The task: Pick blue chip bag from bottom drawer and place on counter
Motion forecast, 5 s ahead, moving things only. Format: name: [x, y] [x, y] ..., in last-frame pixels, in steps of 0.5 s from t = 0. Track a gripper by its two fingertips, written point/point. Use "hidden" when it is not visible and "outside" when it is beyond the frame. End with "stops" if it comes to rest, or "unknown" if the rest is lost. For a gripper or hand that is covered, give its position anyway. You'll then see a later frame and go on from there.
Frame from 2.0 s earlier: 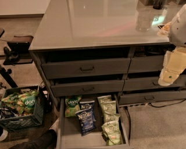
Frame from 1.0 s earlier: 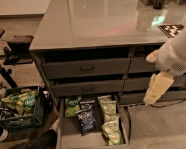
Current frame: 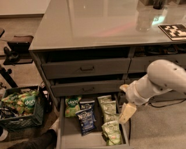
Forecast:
robot gripper: [120, 88]/[121, 122] [118, 91]/[119, 125] [116, 94]/[117, 126] [112, 97]/[113, 127] [109, 98]/[110, 126] [108, 97]/[109, 124] [107, 97]/[108, 124] [105, 99]/[106, 124] [101, 99]/[101, 124] [98, 98]/[99, 123] [96, 97]/[97, 121]

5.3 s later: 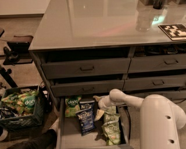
robot gripper: [94, 97]/[96, 120] [93, 98]/[95, 120] [92, 99]/[94, 120] [91, 100]/[92, 120] [90, 102]/[92, 121] [89, 103]/[91, 122] [88, 104]/[90, 122] [87, 108]/[88, 119] [87, 111]/[87, 115] stops

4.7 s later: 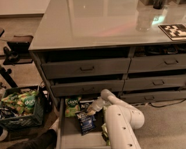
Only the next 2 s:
blue Kettle chip bag: [86, 123] [86, 125] [90, 121] [93, 118] [95, 122]
robot gripper: [87, 111]/[87, 115] [87, 112]/[88, 116] [91, 110]/[92, 114] [95, 109]/[96, 112] [98, 114]/[99, 117]

